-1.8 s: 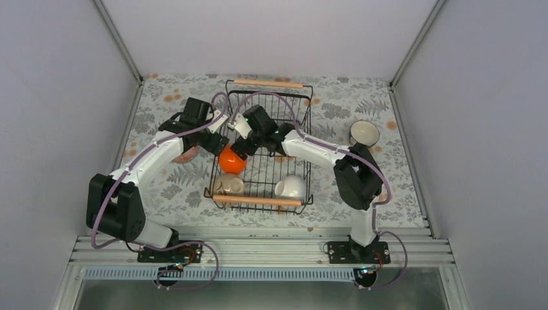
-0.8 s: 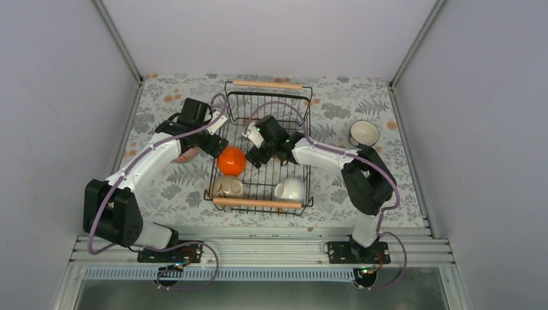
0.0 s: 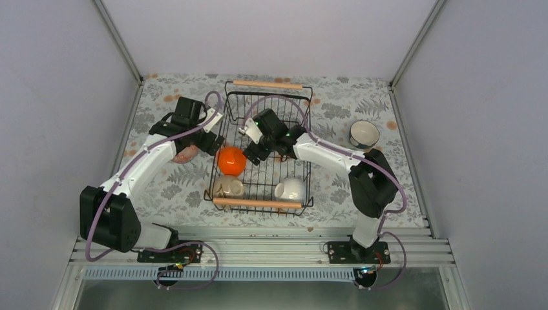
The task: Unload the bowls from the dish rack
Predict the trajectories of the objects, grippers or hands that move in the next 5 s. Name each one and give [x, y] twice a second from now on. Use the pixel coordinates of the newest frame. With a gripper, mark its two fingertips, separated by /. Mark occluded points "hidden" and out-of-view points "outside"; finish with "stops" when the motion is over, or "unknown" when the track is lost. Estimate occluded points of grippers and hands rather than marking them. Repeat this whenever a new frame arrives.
orange bowl with white interior: [232, 161] [232, 161] [232, 161] [231, 161] [234, 159] [236, 158] [240, 159] [251, 162] [256, 164] stops
robot's right gripper: [244, 156]/[260, 134] [233, 152]/[250, 130] [230, 154]/[246, 132] [229, 156]/[245, 134] [236, 154]/[253, 131] [239, 154]/[257, 131] [245, 151]/[264, 130] [268, 167]/[286, 146] [270, 141]/[290, 119] [260, 150]/[276, 129] [264, 162]/[274, 146]

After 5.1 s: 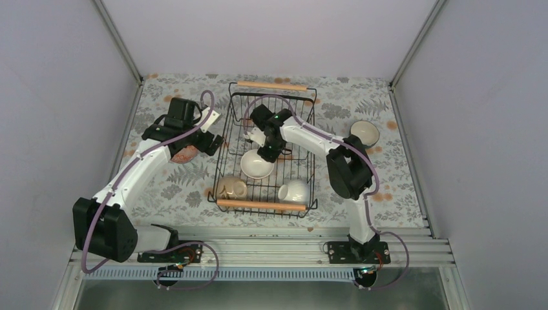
orange bowl with white interior: [257, 164] [272, 148] [327, 89] [365, 110] [367, 122] [366, 129] [365, 131] [366, 131] [366, 131] hidden [366, 131]
robot's left gripper: [201, 126]/[222, 141] [201, 126]/[222, 142] [201, 126]/[222, 142] [202, 126]/[223, 142] [201, 126]/[222, 142] [201, 126]/[222, 142] [202, 127]/[223, 143] [200, 122]/[221, 138] [183, 93]/[209, 113] [179, 103]/[204, 122] [181, 109]/[205, 128]
robot's right gripper: [266, 161]/[272, 153] [270, 146]/[272, 143] [350, 74]/[354, 72] [379, 115]/[383, 114] [381, 125]/[384, 125] [376, 130]/[381, 131] [374, 123]/[391, 123] [338, 107]/[357, 96] [302, 88]/[313, 75] [278, 93]/[286, 79] [279, 93]/[285, 83]

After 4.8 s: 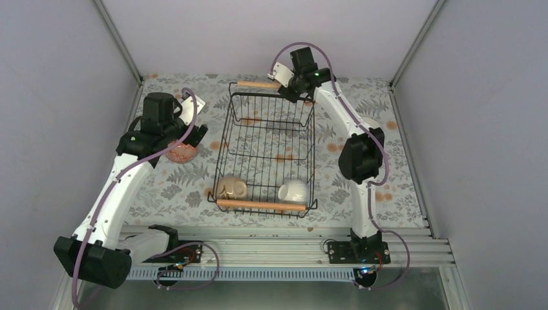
white bowl: [294, 192] [277, 190] [261, 181] [259, 163] [248, 166] [239, 179] stops
tan bowl: [232, 188] [218, 177] [210, 157] [220, 132] [220, 129] [217, 138] stops
black wire dish rack: [267, 152] [257, 146] [254, 137] [267, 124] [271, 129] [270, 140] stops
robot's left gripper: [180, 107]/[205, 126] [180, 109]/[205, 128] [181, 109]/[206, 128] [182, 110]/[207, 128] [182, 110]/[207, 127] [181, 112]/[206, 127] [181, 111]/[206, 126] [181, 113]/[206, 128] [184, 116]/[209, 131] stops
robot's right gripper: [279, 94]/[286, 83] [283, 89]/[287, 82] [295, 86]/[299, 80] [316, 82]/[321, 77] [324, 98]/[329, 95] [323, 114]/[329, 111] [321, 104]/[338, 93] [275, 124]/[285, 110] [251, 164]/[255, 148] [243, 180]/[245, 164] [239, 183]/[240, 167]

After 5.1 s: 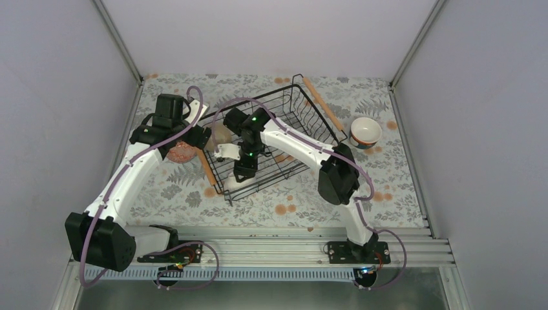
white bowl: [239, 181] [241, 181] [241, 180] [243, 177] [245, 171] [251, 166] [261, 161] [267, 158] [264, 160] [263, 158] [261, 140]
robot's right gripper: [238, 183]/[239, 168] [233, 180]/[234, 165] [233, 178]/[234, 162] [235, 173]/[236, 158] [237, 166]/[239, 151] [237, 152]/[240, 137] [246, 135]/[251, 119] [257, 119]/[264, 102] [269, 146]/[273, 132] [267, 150]/[271, 140] [264, 140]/[266, 138]

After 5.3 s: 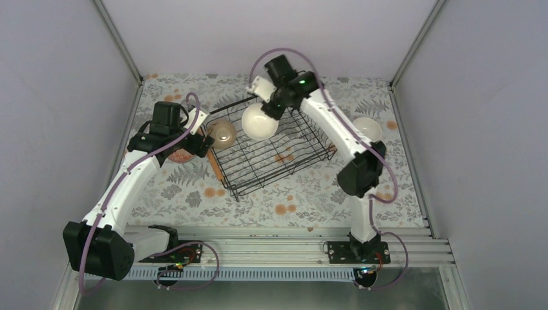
white bowl: [259, 122] [337, 98] [372, 102] [372, 117] [367, 126] stops
robot's right gripper: [267, 108]/[269, 105] [369, 67]/[373, 66] [390, 107]/[394, 107] [382, 119]/[385, 119] [380, 125]/[383, 126] [375, 125]/[388, 126] [372, 110]/[394, 107] [304, 111]/[322, 98] [248, 123]/[261, 107] [225, 135]/[236, 118] [217, 142]/[229, 121]

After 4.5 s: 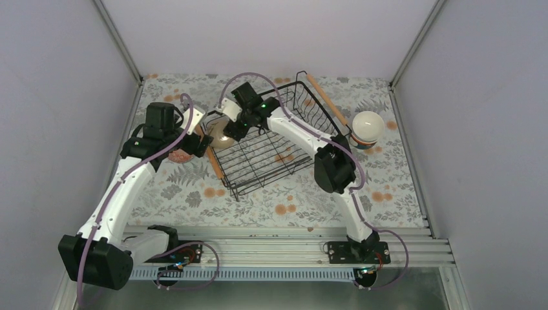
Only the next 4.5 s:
robot's left gripper: [189, 123]/[212, 139] [189, 124]/[212, 139] [187, 123]/[211, 138] [187, 123]/[210, 138] [186, 123]/[209, 138] [190, 130]/[212, 145] [200, 124]/[220, 141] [182, 117]/[207, 131] [165, 111]/[194, 123] [161, 111]/[190, 123]
robot's right gripper: [224, 136]/[235, 118] [218, 142]/[229, 121] [218, 143]/[229, 123] [218, 147]/[229, 125] [218, 148]/[229, 128] [226, 167]/[235, 146] [234, 161]/[244, 140] [223, 127]/[232, 115] [224, 131]/[228, 125] [227, 135]/[230, 130]

